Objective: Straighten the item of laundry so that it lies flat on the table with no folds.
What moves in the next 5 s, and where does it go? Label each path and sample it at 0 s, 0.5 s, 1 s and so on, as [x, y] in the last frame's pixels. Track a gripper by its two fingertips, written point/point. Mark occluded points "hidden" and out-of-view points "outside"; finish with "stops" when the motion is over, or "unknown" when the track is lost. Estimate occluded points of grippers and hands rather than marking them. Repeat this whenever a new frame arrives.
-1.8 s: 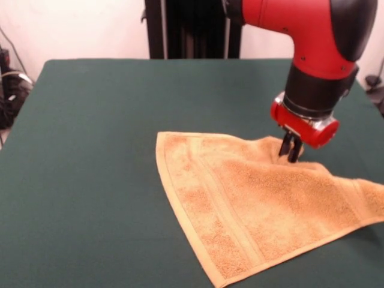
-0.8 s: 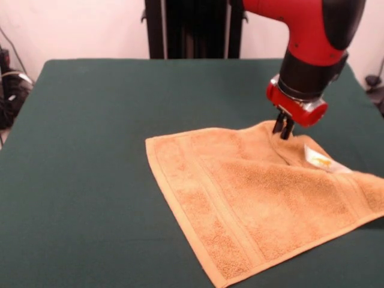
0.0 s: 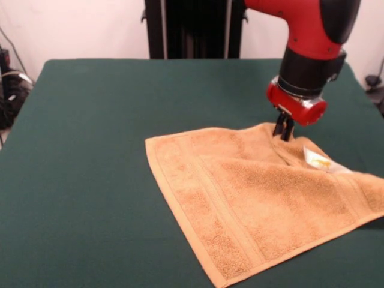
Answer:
gripper: [281, 141]/[281, 141] [282, 141]/[282, 141] [290, 134]/[290, 134] [287, 133]/[287, 133] [278, 147]/[278, 147] [277, 152]/[277, 152] [280, 150]/[280, 150] [279, 149]/[279, 149] [278, 150]/[278, 150] [279, 150]/[278, 150] [289, 154]/[274, 146]

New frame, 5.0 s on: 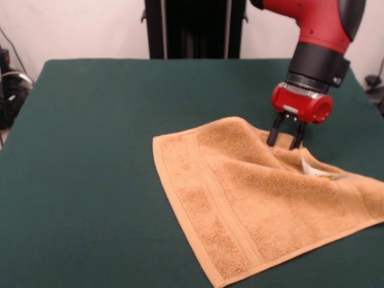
gripper: [289, 154]/[274, 146] [287, 153]/[273, 145] [289, 138]/[278, 127] [291, 84]/[283, 70] [259, 53]/[248, 40] [250, 37]/[232, 26] [254, 60]/[230, 49] [261, 113]/[234, 98] [256, 169]/[231, 151] [254, 196]/[232, 178] [231, 206]/[212, 188]

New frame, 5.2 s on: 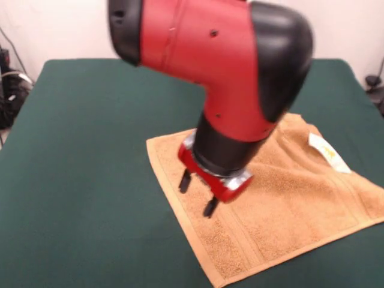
gripper: [212, 212]/[194, 193] [168, 221]/[152, 202] [173, 221]/[157, 202] [193, 205]/[173, 184] [204, 195]/[184, 175] [207, 190]/[189, 172] [207, 190]/[190, 173] [199, 197]/[183, 181] [186, 204]/[170, 188] [183, 206]/[167, 191] [183, 207]/[167, 192]

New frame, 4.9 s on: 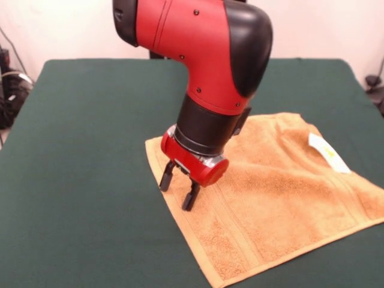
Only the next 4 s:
orange towel: [256, 191] [255, 191] [253, 192] [250, 194] [248, 194] [247, 195] [240, 198] [234, 200] [232, 201]
gripper: [183, 207]/[167, 192] [182, 208]/[166, 192] [178, 209]/[162, 194] [170, 211]/[155, 196] [167, 211]/[152, 196] [165, 211]/[150, 196] [155, 212]/[140, 196] [141, 213]/[126, 197] [144, 199]/[130, 183]

